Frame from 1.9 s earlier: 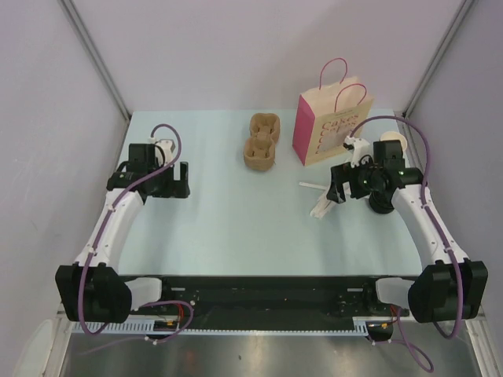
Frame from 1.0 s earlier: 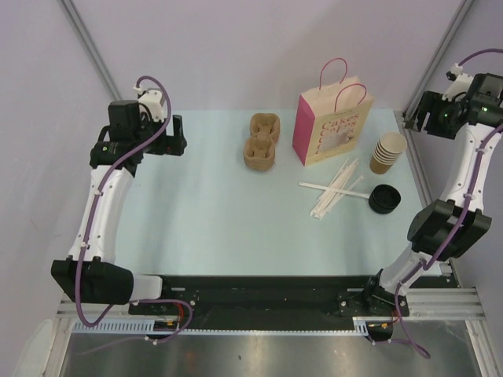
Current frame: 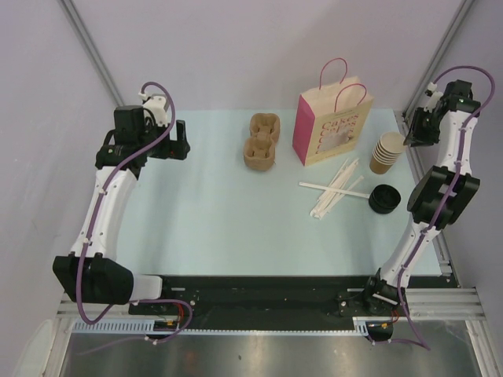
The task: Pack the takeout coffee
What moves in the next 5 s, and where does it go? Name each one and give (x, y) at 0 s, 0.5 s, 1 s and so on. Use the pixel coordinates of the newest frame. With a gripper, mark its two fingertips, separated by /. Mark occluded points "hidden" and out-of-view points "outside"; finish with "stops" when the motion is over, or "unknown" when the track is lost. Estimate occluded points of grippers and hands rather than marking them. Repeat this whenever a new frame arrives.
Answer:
brown paper cup: (390, 148) (388, 147) (388, 147) (392, 142) (398, 135) (396, 125) (308, 153) (256, 200) (253, 212) stops
robot's left gripper: (162, 144)/(189, 147) (162, 144)/(189, 148) (163, 145)/(190, 148) (164, 146)/(191, 149) (166, 147)/(192, 149) (170, 147)/(195, 148) (156, 157)/(179, 153) (153, 168)/(178, 165) (153, 171)/(178, 168) (157, 171)/(182, 168) (175, 160)/(199, 163)
robot's right gripper: (405, 144)/(411, 145) (403, 144)/(405, 144) (404, 144)/(404, 144) (417, 144)/(417, 144) (416, 135)/(416, 135) (425, 119)/(425, 119) (309, 149)/(309, 149) (262, 189)/(262, 189) (260, 198)/(260, 198) (259, 197)/(269, 184) (345, 174)/(364, 166)

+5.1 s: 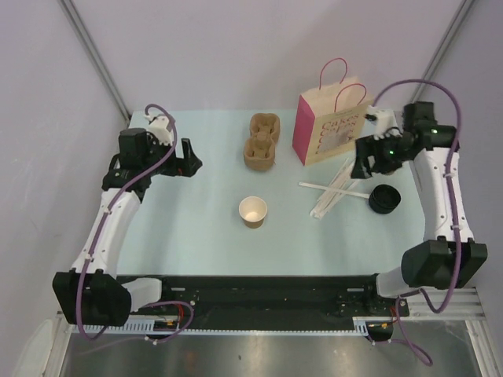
black cup lid: (384, 196) (384, 196) (384, 196) (384, 196) (389, 193) (397, 188) (391, 187) (386, 190) (388, 193) stops
robot's left gripper: (177, 159)/(201, 163) (185, 156)/(209, 160) (184, 154)/(208, 158) (183, 152)/(207, 156) (183, 152)/(207, 156) (183, 152)/(207, 156) (190, 154)/(213, 160) (246, 163)/(264, 178) (243, 160)/(262, 175) (241, 162)/(260, 178) (241, 163)/(259, 179)
robot's right gripper: (352, 176)/(371, 170) (398, 191)/(412, 196) (399, 195)/(408, 200) (396, 194)/(405, 198) (399, 197)/(401, 198) (407, 194)/(407, 194) (403, 189)/(403, 189) (397, 194)/(397, 194) (399, 194)/(404, 196) stops

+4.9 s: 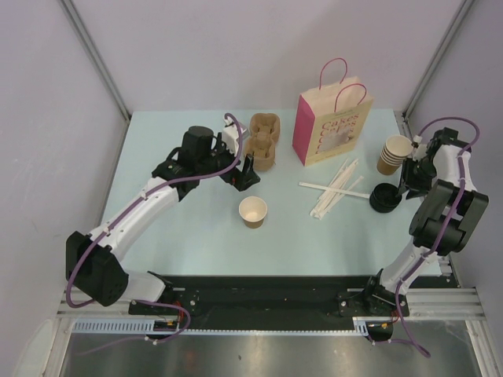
robot's left gripper: (241, 163)/(259, 179) (242, 162)/(260, 177) (266, 169)/(281, 186) (357, 188)/(369, 203) (367, 189)/(382, 195) (376, 192)/(390, 197) stops

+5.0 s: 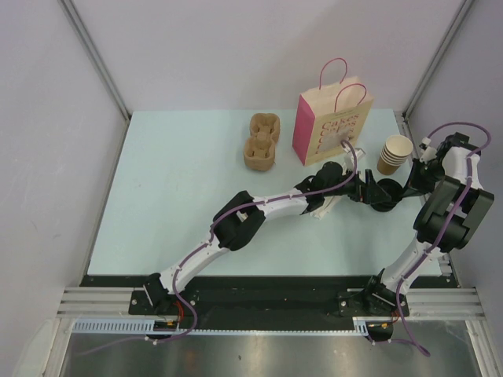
black cup lid: (388, 192) (387, 192) (387, 190) (387, 187) (380, 167) (327, 178) (294, 186) (296, 149) (278, 150) (265, 151) (256, 152)
robot's left gripper: (377, 194)/(391, 198) (374, 195)/(385, 197) (373, 197)/(384, 199) (363, 197)/(378, 199) (328, 164)/(342, 175) (271, 163)/(277, 199) (279, 180)/(284, 207) (250, 142)/(257, 154) (249, 134)/(245, 145) (250, 139)/(245, 148) (251, 142)/(248, 146)
robot's right gripper: (401, 195)/(401, 195) (399, 194)/(399, 194) (395, 195)/(395, 195) (394, 194)/(394, 194) (396, 171)/(396, 171) (327, 176)/(327, 176) (289, 187)/(289, 187) (298, 133)/(298, 133) (278, 131)/(278, 131) (259, 137)/(259, 137) (258, 133)/(258, 133)

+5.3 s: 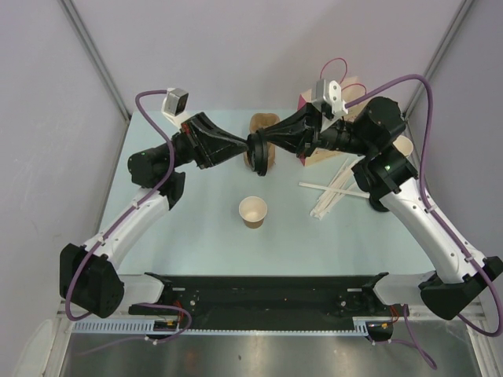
black cup lid: (258, 152) (259, 149) (258, 148) (254, 169) (255, 198) (254, 203) (252, 205) (253, 207) stops
robot's left gripper: (249, 143)/(248, 145) (248, 140)/(248, 140) (244, 142)/(244, 142) (241, 171)/(241, 171) (247, 190)/(247, 190) (247, 197)/(247, 197) (245, 197)/(245, 197) (245, 199)/(245, 199) (243, 200)/(247, 202) (241, 188)/(245, 190) (252, 206)/(252, 206)
robot's right gripper: (258, 133)/(258, 133) (259, 137)/(262, 124) (285, 155)/(301, 126) (298, 164)/(319, 151) (284, 186)/(300, 176) (279, 190)/(290, 182) (277, 191)/(288, 183) (277, 191)/(288, 182) (277, 191)/(289, 182) (267, 189)/(271, 186) (253, 201)/(253, 201)

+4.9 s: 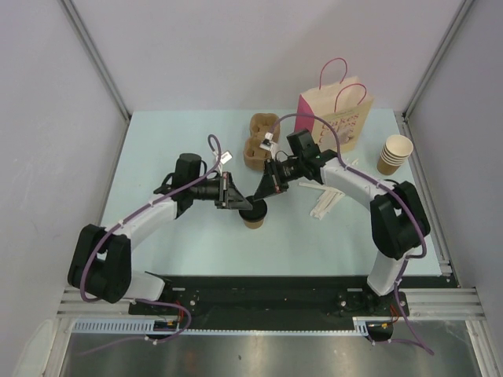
robot's right gripper: (253, 199)/(253, 199) (251, 205)/(251, 205) (253, 210)/(253, 210) (253, 210)/(253, 210) (254, 210)/(254, 210) (252, 211)/(252, 211) (251, 207)/(251, 207) (251, 213)/(251, 213) (254, 219)/(254, 219) (256, 217)/(256, 217) (250, 211)/(250, 211)

